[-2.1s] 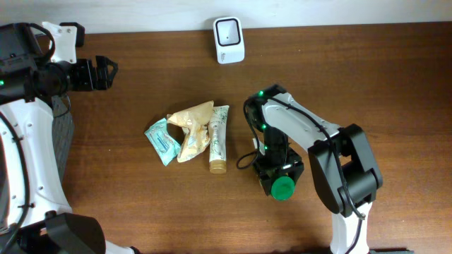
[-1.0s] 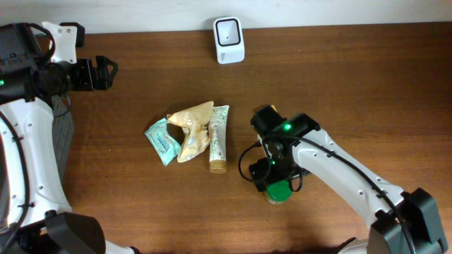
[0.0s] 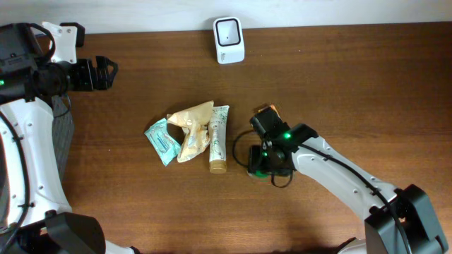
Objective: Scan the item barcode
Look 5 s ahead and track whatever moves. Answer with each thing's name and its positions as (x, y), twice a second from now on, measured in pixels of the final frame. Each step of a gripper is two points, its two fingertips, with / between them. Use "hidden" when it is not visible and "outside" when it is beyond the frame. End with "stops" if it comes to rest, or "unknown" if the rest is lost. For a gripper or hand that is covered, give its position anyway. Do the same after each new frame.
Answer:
green-lidded jar: (260, 166) (305, 148) (308, 149) (310, 150) (310, 150) (268, 105) (260, 90) (302, 111) (302, 111) (307, 113) (249, 75)
robot's right gripper: (250, 167)/(268, 169) (297, 141)/(315, 153) (299, 130)/(333, 129) (298, 149)/(326, 144) (301, 146)/(321, 143) (260, 91)/(269, 89) (253, 90)/(268, 87) (292, 104)/(313, 102) (288, 109)/(316, 100) (300, 107)/(314, 104) (257, 73)/(260, 66)

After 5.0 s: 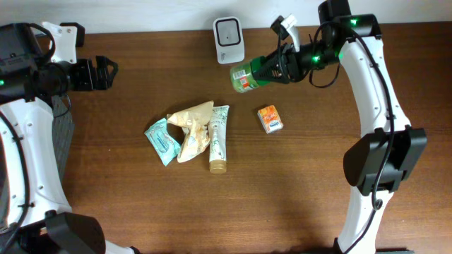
green-lidded jar: (249, 75) hidden (234, 16) (237, 13) (312, 92) (359, 116) (363, 113) (363, 113) (363, 113) hidden hidden
small orange packet: (270, 119) (270, 119) (270, 119) (270, 119) (270, 119) (270, 119) (270, 119) (261, 119) (251, 119) (253, 124) (255, 130)
robot's right gripper: (257, 73)/(260, 66) (243, 14)/outside (235, 26)/(233, 10) (236, 27)/(236, 12) (304, 82)/(320, 75) (352, 105)/(367, 106) (351, 78)/(385, 84) (276, 114)/(293, 114) (246, 124)/(256, 123) (238, 102)/(247, 101) (263, 129)/(273, 128)

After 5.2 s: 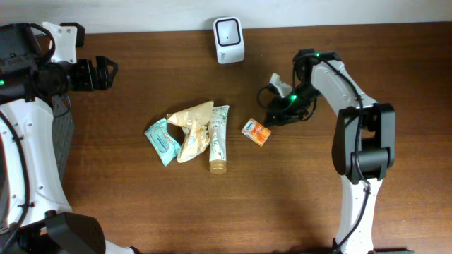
small orange packet: (256, 132) (252, 119) (246, 99) (240, 79) (235, 50) hidden (232, 28) (296, 76) (335, 108) (338, 112) (338, 112)
robot's right gripper: (265, 125)/(274, 124) (261, 136)/(261, 136) (285, 82)/(285, 82) (261, 93)/(261, 93) (239, 2)/(239, 2) (235, 32)/(235, 31) (237, 31)/(237, 30) (310, 90)/(310, 90) (331, 104)/(350, 108) (237, 115)/(256, 116) (212, 150)/(223, 149)

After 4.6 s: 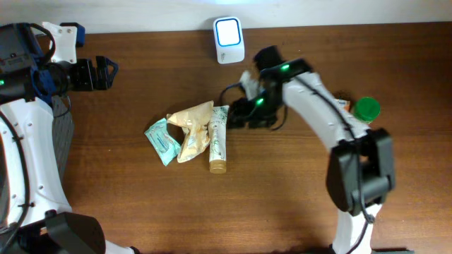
white tube with gold cap: (219, 139) (220, 140) (256, 130) (250, 135) (244, 139) (238, 144) (245, 143) stops
robot's right gripper: (227, 129)/(245, 128) (215, 150)/(223, 149) (260, 139)/(264, 139) (256, 134)/(257, 134) (250, 133)/(257, 131) (228, 124)/(228, 124) (229, 138)/(229, 138) (243, 119)/(243, 119) (244, 129)/(244, 129) (243, 135)/(243, 135) (245, 136)/(249, 136)

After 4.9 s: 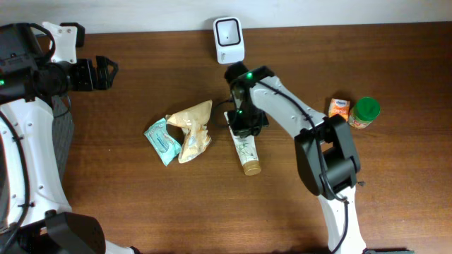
white tube with gold cap: (244, 142) (244, 142) (245, 141) (261, 132) (281, 120) (269, 131) (268, 132) (268, 133) (278, 123) (280, 118) (270, 122)
robot's left gripper: (81, 67)/(117, 67) (81, 67)/(117, 67) (81, 67)/(117, 67) (85, 65)/(119, 66) (89, 71)/(122, 69) (89, 71)/(122, 69) (90, 72)/(122, 70) (90, 72)/(122, 70) (90, 71)/(122, 70) (93, 75)/(125, 72) (93, 75)/(125, 72)
robot's right gripper: (242, 136)/(242, 136) (243, 130)/(262, 130) (246, 146)/(256, 146) (255, 135)/(256, 135) (283, 126)/(283, 126) (258, 142)/(269, 137) (253, 116)/(283, 115) (259, 131)/(268, 131) (284, 112)/(284, 111) (267, 123)/(281, 114) (238, 123)/(252, 120)

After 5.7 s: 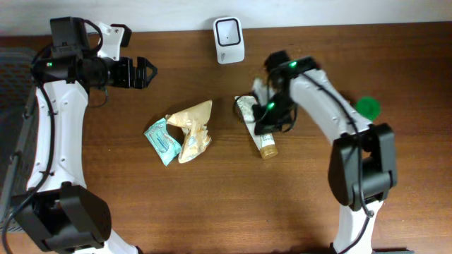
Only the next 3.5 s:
white tube with gold cap: (256, 126) (272, 112) (281, 104) (276, 104) (266, 103) (266, 102) (265, 110) (267, 121)
robot's left gripper: (125, 68)/(156, 70) (122, 65)/(153, 68) (120, 65)/(152, 68) (119, 66)/(151, 68) (118, 68)/(150, 71) (118, 68)/(150, 71) (118, 69)/(150, 71) (120, 76)/(152, 77)
robot's right gripper: (256, 133)/(256, 133) (288, 127)/(289, 127) (279, 92)/(297, 104) (271, 92)/(287, 116) (249, 128)/(267, 127) (259, 107)/(276, 114) (262, 113)/(263, 113) (270, 122)/(282, 122)

